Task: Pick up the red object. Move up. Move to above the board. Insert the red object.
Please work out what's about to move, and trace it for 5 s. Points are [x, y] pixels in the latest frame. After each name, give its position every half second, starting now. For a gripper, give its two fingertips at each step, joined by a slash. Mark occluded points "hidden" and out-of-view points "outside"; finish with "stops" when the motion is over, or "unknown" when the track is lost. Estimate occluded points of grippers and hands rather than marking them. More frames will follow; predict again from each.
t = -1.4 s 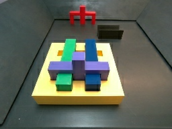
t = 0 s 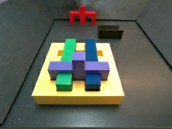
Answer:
red three-pronged block: [83, 15] [83, 15] [83, 15] [82, 15] [82, 14] [81, 14] [83, 14] [83, 6] hidden hidden hidden
robot gripper: [77, 5]/[93, 6] [77, 7]/[92, 8] [76, 9]/[91, 10] [77, 10]/[89, 10] [77, 9]/[87, 10] [78, 9]/[85, 9] [80, 9]/[86, 9] outside outside outside outside

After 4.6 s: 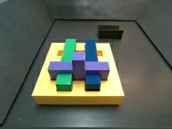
red three-pronged block: hidden hidden hidden [82, 0] [81, 3] [84, 19] [81, 29] [83, 32] [83, 36] [82, 39] [80, 41]
robot gripper: outside outside outside outside outside [77, 9]/[92, 10] [74, 20]/[88, 21] [76, 25]/[90, 25] [76, 28]/[90, 28] [76, 32]/[89, 32] [74, 33]/[87, 33]

